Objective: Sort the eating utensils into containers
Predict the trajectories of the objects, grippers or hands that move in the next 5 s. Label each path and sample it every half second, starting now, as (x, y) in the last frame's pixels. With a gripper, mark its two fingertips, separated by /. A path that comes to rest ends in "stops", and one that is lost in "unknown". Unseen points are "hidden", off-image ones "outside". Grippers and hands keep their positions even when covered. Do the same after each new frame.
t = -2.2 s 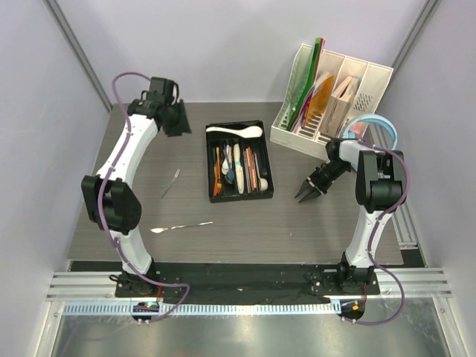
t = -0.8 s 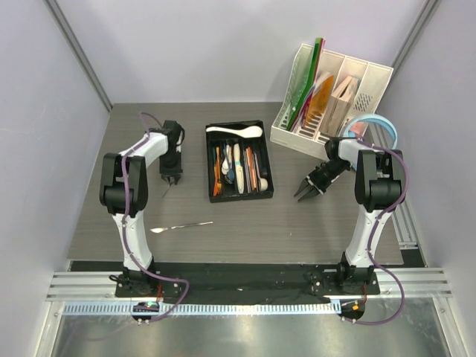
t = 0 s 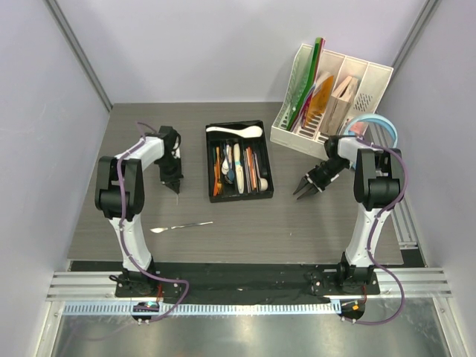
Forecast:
small silver fork: (177, 188) (179, 184) (203, 159) (224, 161) (218, 168) (216, 177) (216, 177) (216, 177) hidden hidden hidden
long silver fork: (181, 226) (181, 226) (181, 226) (181, 226) (181, 226) (181, 226) (181, 226) (181, 226) (181, 226) (180, 231) (188, 237)
robot's left gripper: (179, 191)/(179, 191) (181, 185)/(181, 185) (205, 157)/(205, 157) (227, 159)/(227, 159) (223, 167)/(223, 167) (214, 179)/(220, 178) (174, 189)/(183, 189) (175, 211)/(184, 214) (184, 223)/(193, 226) (187, 224)/(195, 227) (191, 227)/(193, 228)

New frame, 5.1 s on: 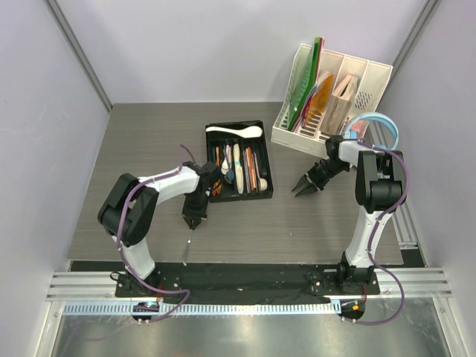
long silver fork: (190, 238) (185, 234) (197, 202) (225, 158) (228, 156) (228, 157) (224, 158) (215, 164) (214, 169) stops
robot's left gripper: (192, 228)/(192, 228) (188, 228)/(188, 228) (197, 188)/(197, 188) (226, 142)/(226, 142) (226, 142)/(226, 142) (228, 143)/(228, 143) (227, 142)/(227, 142) (213, 155)/(213, 155) (216, 161)/(216, 161) (216, 167)/(221, 166) (208, 141)/(217, 139)

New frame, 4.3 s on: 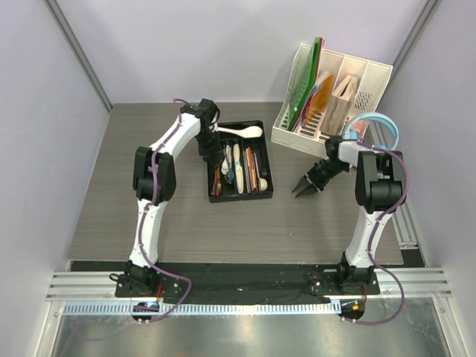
small silver fork: (216, 177) (216, 177) (216, 177) (216, 177) (216, 177) (216, 177) (216, 177) hidden hidden (216, 193) (216, 193)
long silver fork: (215, 171) (214, 171) (213, 170) (213, 170) (213, 170) (213, 170) (213, 170) (213, 178) (214, 186) stops
black cutlery tray with utensils: (239, 161) (239, 161) (239, 161) (239, 161) (239, 161) (239, 161) (239, 161) (239, 168) (241, 176) stops
robot's left gripper: (218, 166)/(221, 166) (213, 156)/(220, 155) (192, 139)/(201, 136) (197, 144)/(205, 141) (200, 148)/(208, 145) (207, 149)/(214, 146) (220, 170)/(227, 169) (216, 187)/(223, 186) (219, 199)/(226, 199) (214, 165)/(223, 164) (189, 155)/(198, 152)
robot's right gripper: (293, 193)/(296, 197) (293, 193)/(296, 196) (284, 169)/(288, 173) (263, 154)/(272, 154) (263, 146)/(272, 146) (259, 149)/(269, 149) (266, 174)/(275, 173) (268, 190)/(277, 189) (273, 206)/(282, 205) (264, 167)/(274, 166) (262, 135)/(272, 135)

